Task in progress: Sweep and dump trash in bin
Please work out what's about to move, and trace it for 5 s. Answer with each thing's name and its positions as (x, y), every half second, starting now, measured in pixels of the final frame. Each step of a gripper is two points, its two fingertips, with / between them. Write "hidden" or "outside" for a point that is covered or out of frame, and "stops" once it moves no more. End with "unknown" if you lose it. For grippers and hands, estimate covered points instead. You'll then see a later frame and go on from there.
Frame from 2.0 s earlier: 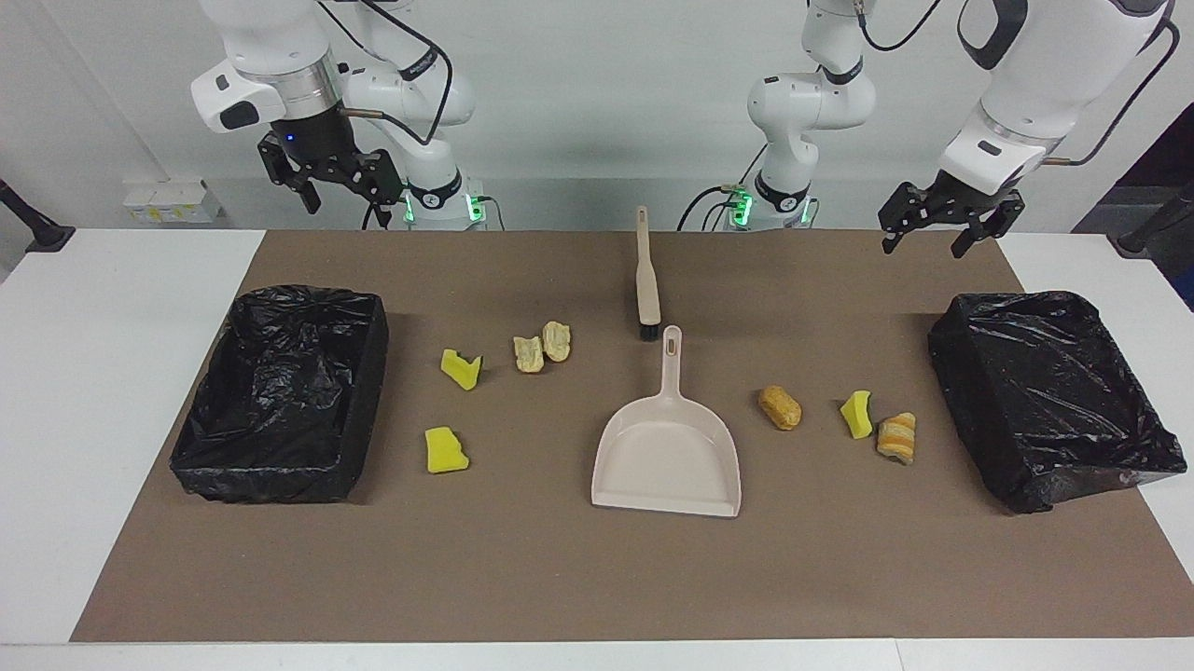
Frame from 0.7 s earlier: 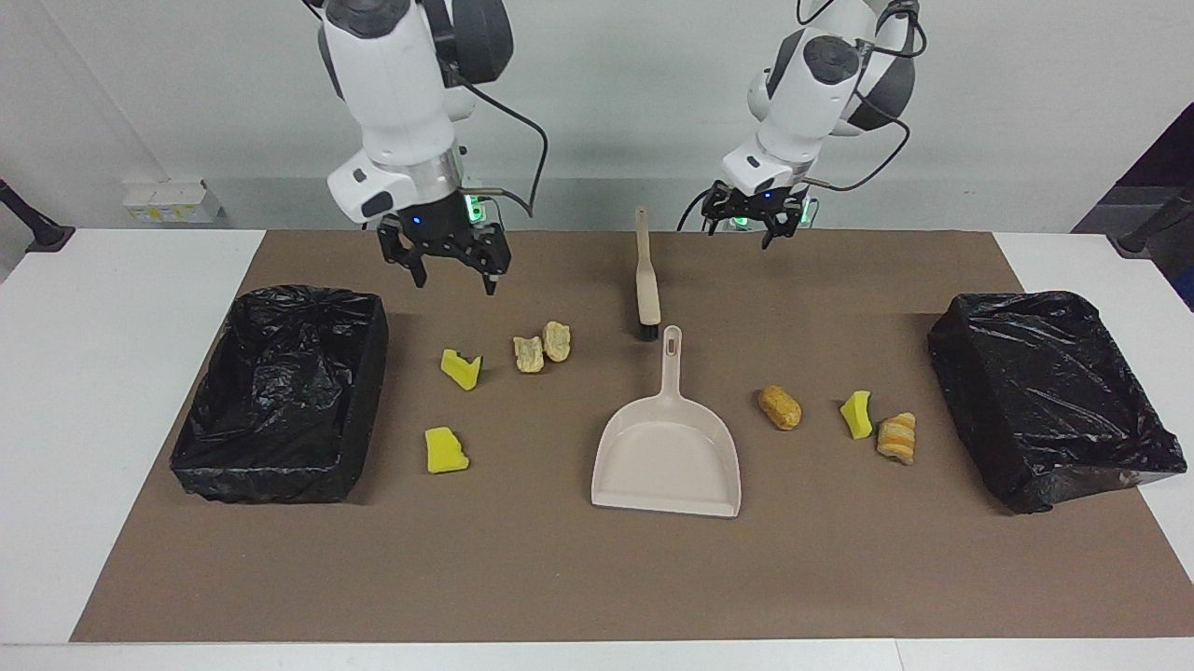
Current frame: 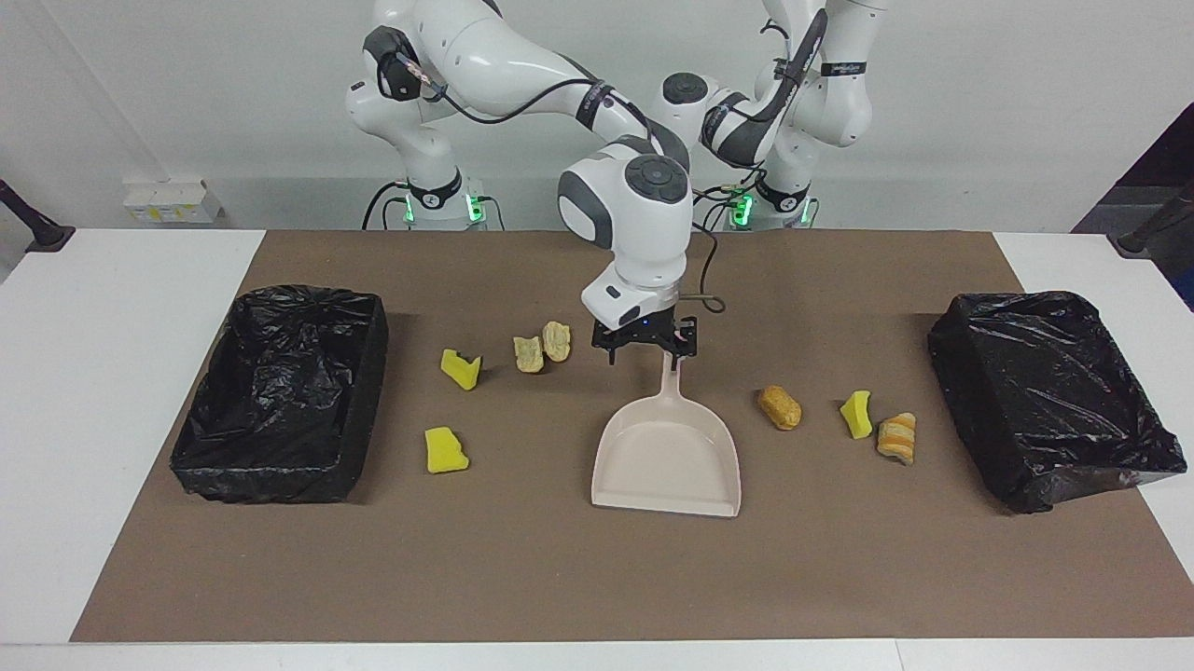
beige dustpan: (666, 444) (666, 444) (666, 444) (669, 445) (682, 458) (657, 440) (634, 411) (640, 404) (654, 405) stops
beige hand brush with black bristles: hidden (645, 280) (645, 280) hidden (709, 289) (801, 321) (898, 356) (917, 382) (862, 392) (754, 384) (706, 372)
brown bread roll: (780, 406) (780, 406) (780, 406) (780, 406) (780, 406) (780, 406) (780, 406) (780, 406) (770, 404) (715, 394) (650, 392)
yellow-green sponge piece: (856, 414) (856, 414) (856, 414) (856, 414) (856, 414) (856, 414) (856, 414) (856, 414) (831, 417) (728, 418) (685, 420)
striped croissant piece: (895, 438) (895, 438) (895, 438) (895, 438) (895, 438) (895, 438) (895, 438) (892, 440) (847, 446) (744, 447) (703, 449)
robot's left gripper: (618, 236)/(660, 247) (621, 245)/(651, 252) (626, 248)/(647, 252) (644, 251)/(656, 253) (683, 247)/(695, 248) (774, 282)/(788, 281) (889, 318)/(904, 317) (908, 350)/(922, 351) (838, 359)/(851, 357) (718, 348)/(730, 347) (668, 335)/(679, 336)
robot's right gripper: (611, 360)/(667, 366) (644, 362)/(697, 364) (643, 368)/(691, 370) (660, 373)/(677, 374) (646, 379)/(664, 376) (579, 385)/(591, 373) (554, 381)/(559, 365) (563, 401)/(564, 385) (579, 405)/(579, 389) stops

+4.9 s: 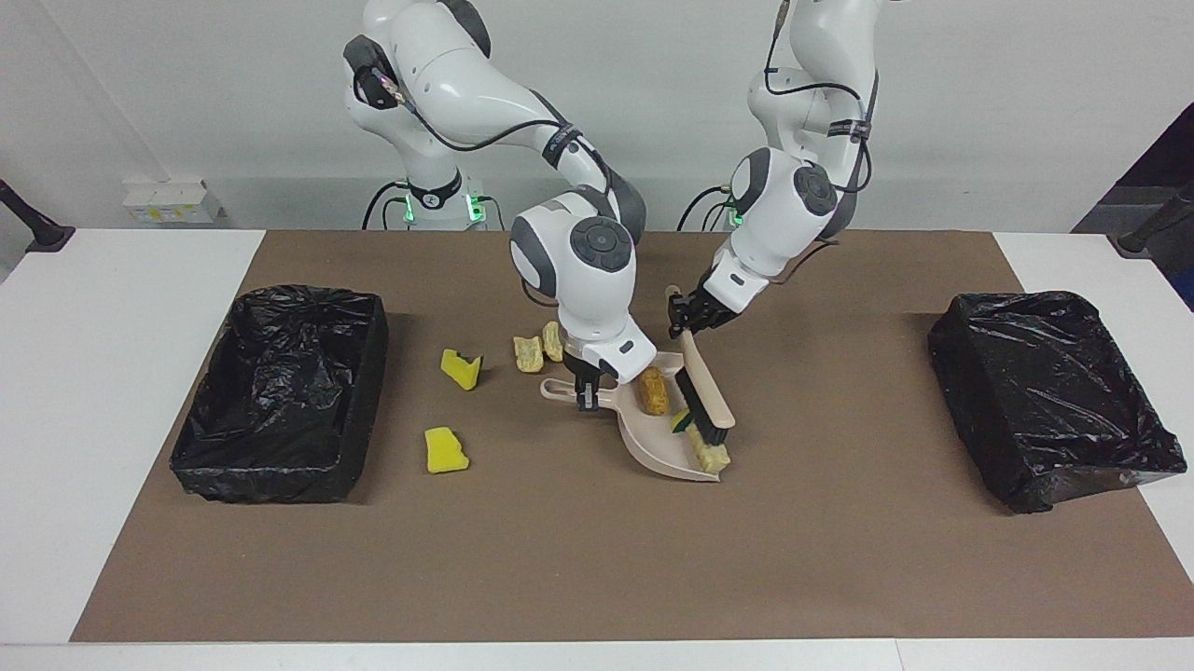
beige dustpan: (659, 410) (637, 417) (580, 414) (420, 393) (298, 372) (219, 345) (199, 343) (204, 349) (339, 389) (487, 417) (620, 429)
beige hand brush with black bristles: (701, 375) (729, 359) (738, 335) (694, 296) (674, 284) (670, 281) (670, 281) (670, 281) (670, 281) (670, 281) hidden
brown bread roll: (653, 391) (635, 395) (582, 389) (431, 363) (320, 344) (261, 322) (338, 352) (343, 343) stops
yellow-green sponge piece: (688, 419) (669, 424) (614, 419) (458, 391) (336, 373) (258, 356) (288, 411) (269, 419) stops
striped croissant piece: (707, 447) (685, 455) (625, 454) (460, 430) (342, 411) (284, 391) (328, 401) (328, 401) hidden (328, 401) (328, 401)
robot's left gripper: (674, 337)/(685, 338) (677, 319)/(689, 320) (720, 301)/(732, 300) (672, 257)/(684, 257) (655, 252)/(670, 250) (690, 274)/(733, 271) (799, 299)/(849, 297) (879, 267)/(941, 270) (892, 266)/(954, 270) stops
robot's right gripper: (584, 410)/(583, 394) (582, 417)/(582, 401) (498, 415)/(500, 397) (322, 388)/(329, 370) (175, 356)/(184, 339) (108, 322)/(117, 305) (90, 304)/(99, 286) (108, 281)/(123, 265) (267, 307)/(288, 298) (435, 328)/(456, 323) (600, 342)/(619, 341)

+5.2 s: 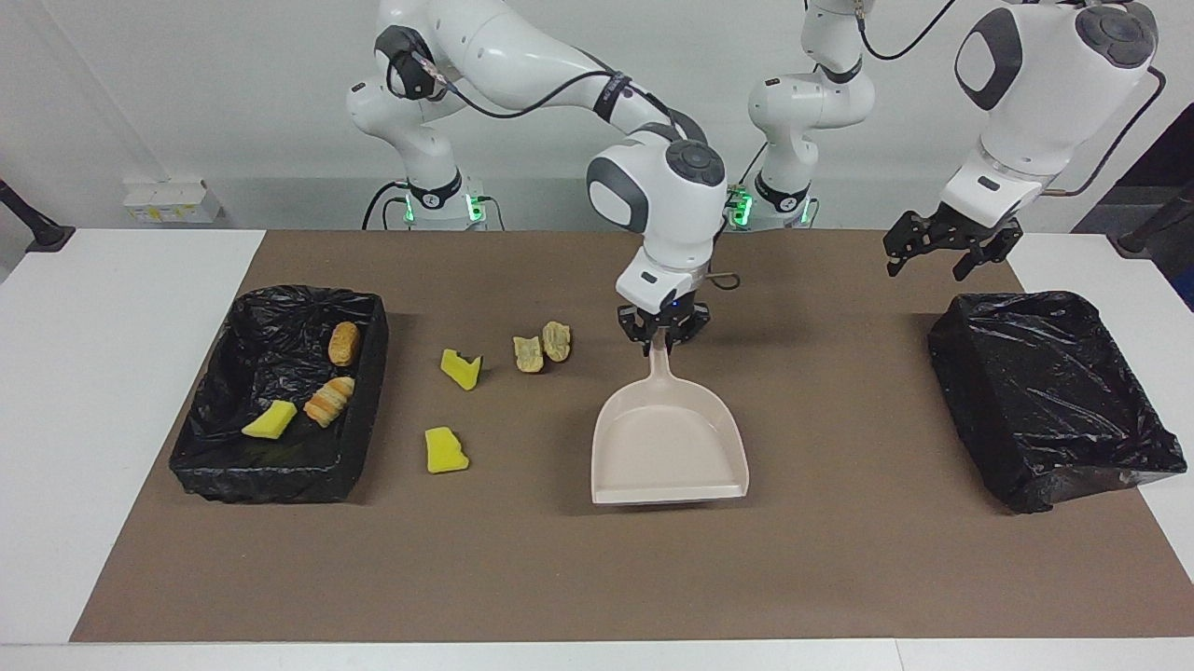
beige dustpan: (668, 432) (705, 440) (705, 436) (705, 436) (705, 436) (707, 437) (741, 443) (814, 451) (852, 445) (839, 422) (811, 402)
robot's left gripper: (895, 271)/(957, 274) (895, 273)/(957, 276) (889, 291)/(950, 295) (812, 361)/(868, 365) (669, 373)/(719, 376) (683, 362)/(709, 362) (699, 365)/(715, 364) (822, 365)/(840, 366) (886, 361)/(904, 368) (904, 357)/(918, 370) (888, 361)/(898, 375)
robot's right gripper: (648, 354)/(666, 353) (681, 367)/(698, 365) (672, 367)/(711, 366) (560, 341)/(622, 349) (400, 270)/(465, 282) (341, 231)/(410, 238) (329, 223)/(399, 228) (327, 223)/(398, 227) (369, 226)/(439, 226) (565, 244)/(622, 240) (646, 251)/(691, 248)

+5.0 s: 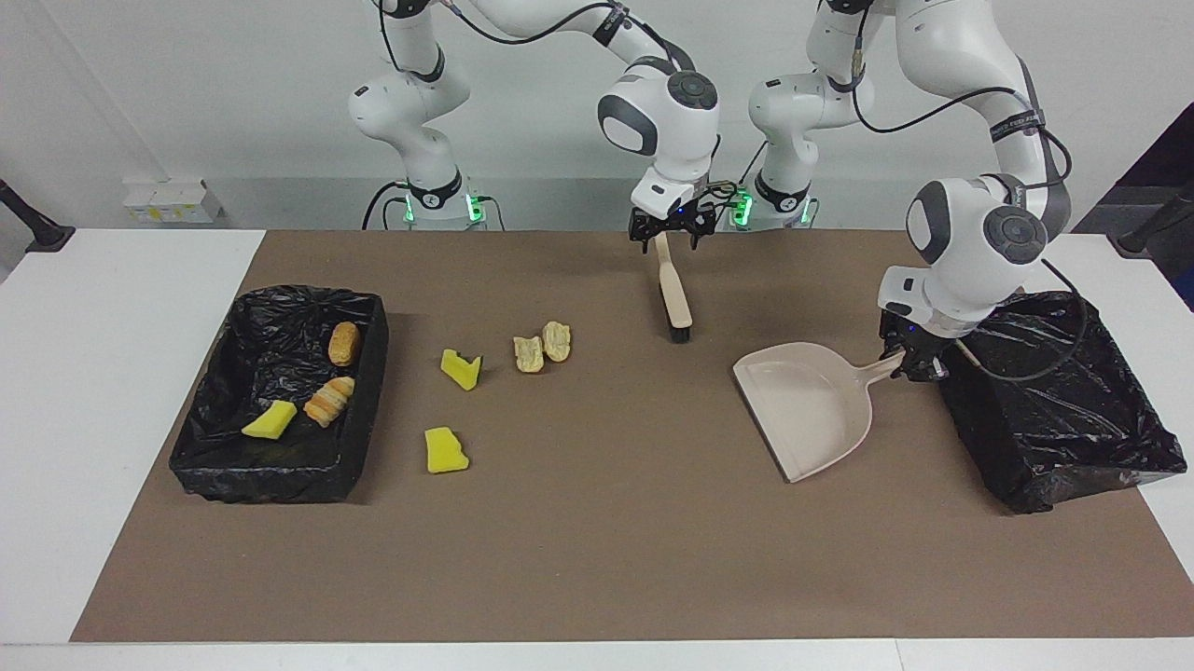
beige dustpan: (812, 403) (804, 399) (804, 399) (800, 400) (785, 403) (719, 385) (676, 359) (669, 349) stops
beige hand brush with black bristles: (670, 281) (670, 281) (671, 282) (657, 294) (591, 336) (488, 355) (412, 338) (449, 327) (553, 323) (605, 323) (538, 366)
notched yellow sponge piece: (461, 369) (461, 369) (461, 369) (461, 369) (461, 369) (461, 369) (461, 369) (480, 371) (579, 373) (639, 374) (648, 377)
pale pastry piece: (528, 354) (528, 354) (528, 354) (528, 354) (528, 354) (528, 354) (528, 354) (531, 354) (565, 339) (595, 329) (597, 334)
pale pastry piece: (556, 341) (556, 341) (556, 341) (556, 341) (556, 341) (556, 341) (556, 341) (557, 341) (593, 337) (632, 339) (634, 341)
robot's left gripper: (888, 361)/(898, 375) (881, 362)/(891, 376) (882, 362)/(891, 376) (883, 362)/(892, 376) (877, 365)/(886, 379) (791, 357)/(799, 371) (741, 322)/(748, 335) (738, 314)/(745, 327) (731, 307)/(738, 319) (727, 311)/(733, 322) (735, 322)/(742, 334)
robot's right gripper: (645, 251)/(691, 248) (644, 245)/(683, 242) (651, 238)/(668, 236) (658, 240)/(670, 239) (619, 281)/(632, 282) (490, 302)/(505, 303) (398, 275)/(413, 275) (431, 267)/(444, 266) (541, 276)/(554, 275) (606, 259)/(619, 256) (539, 305)/(553, 304)

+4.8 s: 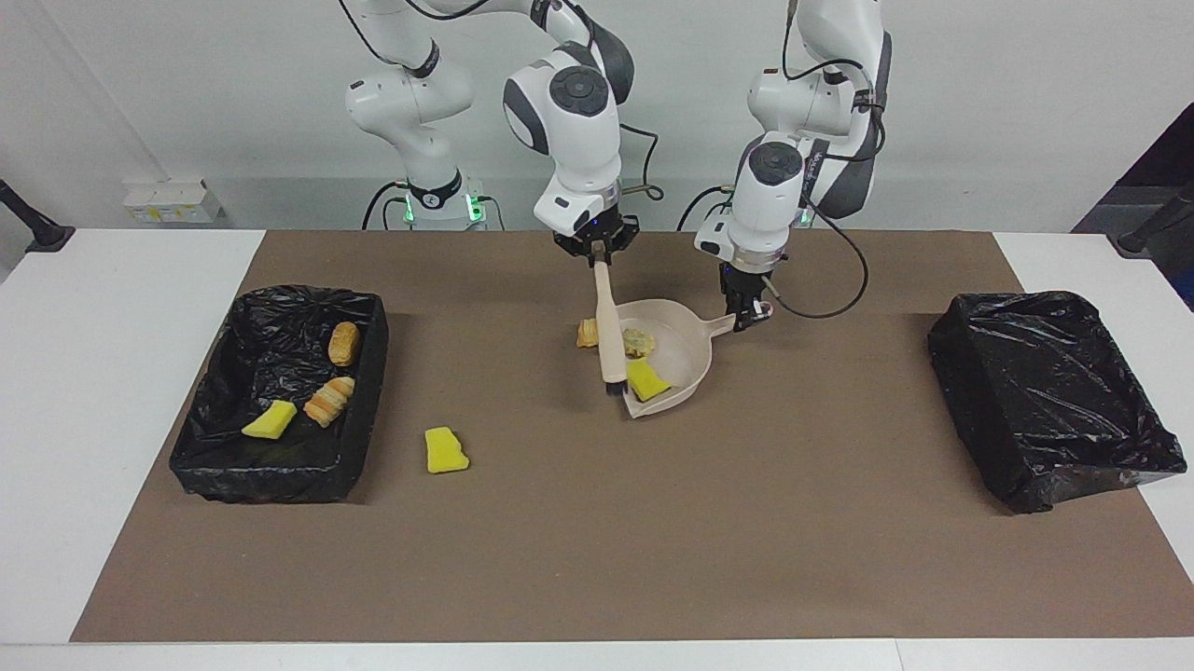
beige dustpan: (664, 350) (666, 347) (660, 331) (660, 331) (656, 341) (661, 351) (690, 362) (771, 379) (888, 393) (997, 360) (1080, 348)
beige hand brush with black bristles: (608, 324) (454, 416) (412, 443) (544, 379) (621, 309) (593, 320) (527, 363) (506, 387) (621, 324) (656, 281) (654, 276)
notched yellow sponge piece: (645, 378) (651, 375) (648, 360) (652, 362) (674, 357) (682, 367) (710, 381) (794, 400) (914, 420) (1019, 390) (1094, 380)
blocky yellow sponge piece: (446, 451) (446, 451) (446, 451) (574, 388) (642, 336) (647, 344) (667, 362) (747, 378) (863, 391) (968, 360) (1034, 357)
pale pastry piece: (595, 334) (599, 334) (592, 329) (594, 330) (601, 328) (609, 334) (636, 343) (712, 356) (825, 366) (931, 334) (981, 334)
pale pastry piece: (634, 343) (634, 339) (631, 326) (632, 329) (660, 316) (665, 329) (687, 344) (765, 357) (881, 371) (991, 343) (1059, 335)
robot's left gripper: (731, 319)/(738, 331) (733, 314)/(740, 326) (723, 291)/(731, 302) (721, 288)/(730, 298) (718, 294)/(727, 305) (724, 315)/(733, 326) (752, 323)/(761, 335) (848, 332)/(859, 346) (974, 354)/(987, 370) (1097, 327)/(1108, 343) outside
robot's right gripper: (591, 266)/(605, 264) (451, 346)/(466, 345) (384, 379)/(400, 377) (525, 327)/(538, 323) (603, 252)/(615, 249) (590, 252)/(603, 249) (516, 311)/(530, 310) (488, 335)/(502, 335) (618, 270)/(632, 270) (649, 228)/(661, 228) (645, 229)/(662, 229)

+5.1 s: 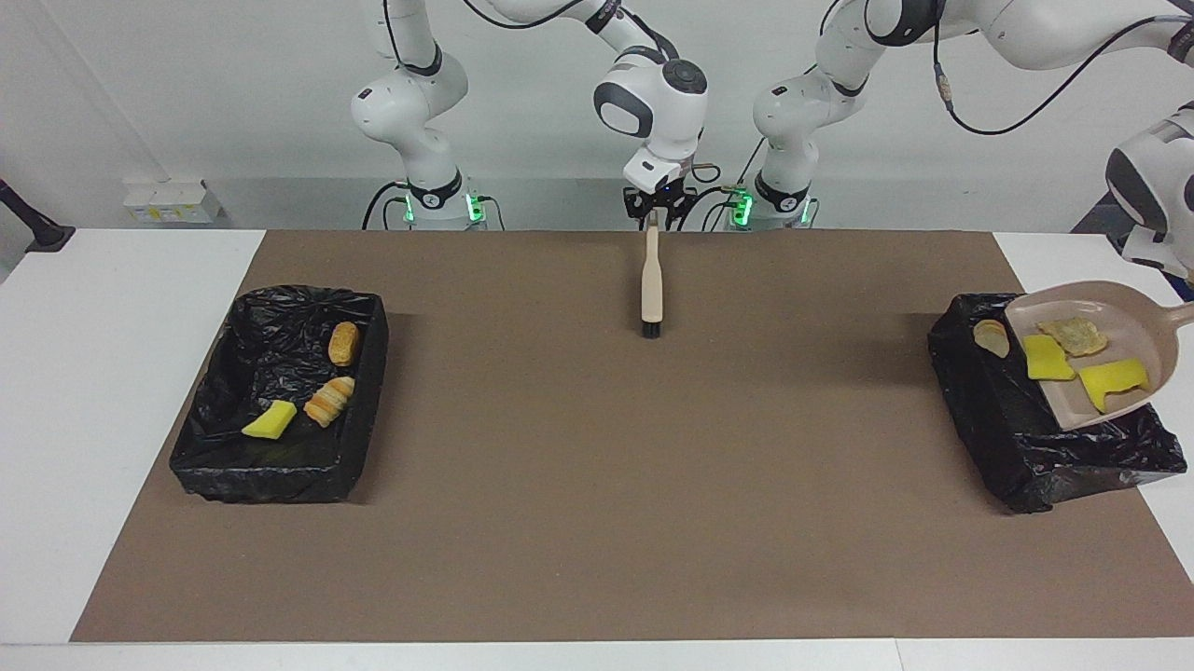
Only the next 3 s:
beige dustpan: (1101, 347) (1118, 329) (1052, 337) (907, 398) (762, 445) (682, 458) (681, 457)
notched yellow sponge piece: (1112, 380) (1075, 412) (1088, 414) stops
blocky yellow sponge piece: (1048, 360) (1029, 376) (1042, 372) stops
pale pastry piece: (1075, 335) (1020, 365) (1000, 378) hidden (1000, 378) stops
robot's left gripper: outside outside (1141, 252)/(1160, 266) (952, 313)/(971, 323) (763, 370)/(780, 374) (668, 377)/(694, 379) (752, 372)/(806, 367)
robot's right gripper: (643, 229)/(666, 229) (609, 273)/(653, 274) (463, 315)/(519, 324) (336, 265)/(399, 275) (292, 235)/(360, 242) stops

